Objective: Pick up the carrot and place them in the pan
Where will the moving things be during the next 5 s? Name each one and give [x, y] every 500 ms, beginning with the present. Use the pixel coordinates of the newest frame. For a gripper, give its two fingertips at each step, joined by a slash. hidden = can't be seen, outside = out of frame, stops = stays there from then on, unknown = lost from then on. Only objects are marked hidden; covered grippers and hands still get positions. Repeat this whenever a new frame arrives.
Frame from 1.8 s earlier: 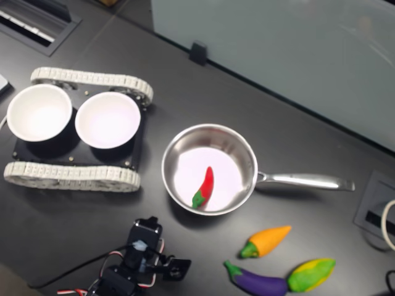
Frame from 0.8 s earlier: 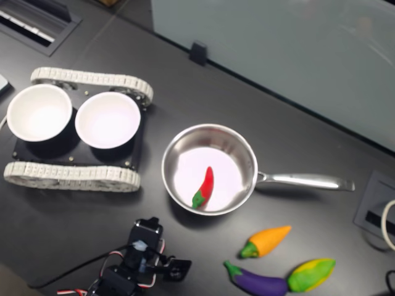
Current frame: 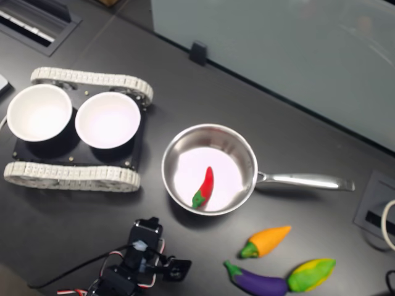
robot's right gripper: [159, 215]/[158, 216] [159, 215]/[158, 216] [158, 211]/[158, 212] [162, 208]/[161, 208] [167, 206]/[166, 207] [178, 202]/[177, 203] [192, 199]/[191, 200] [219, 200]/[218, 201] [251, 209]/[250, 209] [275, 223]/[273, 223] [280, 230]/[278, 231]

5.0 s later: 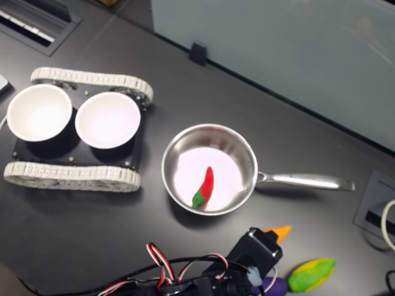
orange toy carrot: [265, 242] [265, 242] [265, 242] [265, 242] [265, 242] [265, 241] [266, 241] [266, 241] [267, 241] [267, 243] [268, 252]
robot's right gripper: [280, 230]/[278, 231] [288, 237]/[277, 239] [318, 243]/[284, 247] [317, 241]/[277, 249] [305, 240]/[265, 252] [288, 240]/[252, 255] [283, 236]/[248, 252] [272, 235]/[241, 250] [281, 237]/[249, 251] [263, 247]/[252, 252] [259, 247]/[255, 249]

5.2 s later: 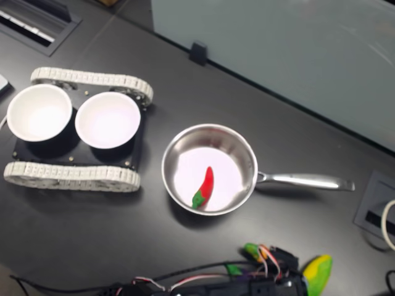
orange toy carrot: [269, 258] [291, 258] [301, 246] [293, 222] [257, 182] [228, 165] [217, 166] [211, 165] [205, 157] [211, 158] [216, 158]
robot's right gripper: [266, 252]/[263, 253] [293, 249]/[289, 249] [324, 242]/[320, 242] [310, 206]/[307, 206] [266, 164]/[264, 165] [236, 155]/[234, 156] [221, 160]/[219, 162] [220, 155]/[211, 163] [225, 146]/[202, 167] [236, 136]/[197, 170] [221, 148]/[200, 167]

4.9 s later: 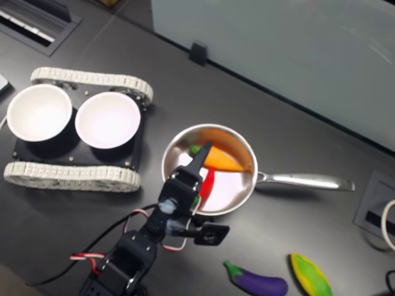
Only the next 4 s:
robot's right gripper: [228, 142]/[200, 167] [189, 167]/[185, 170] [161, 181]/[161, 182] [158, 187]/[158, 188] [161, 193]/[160, 194] [163, 202]/[162, 203] stops

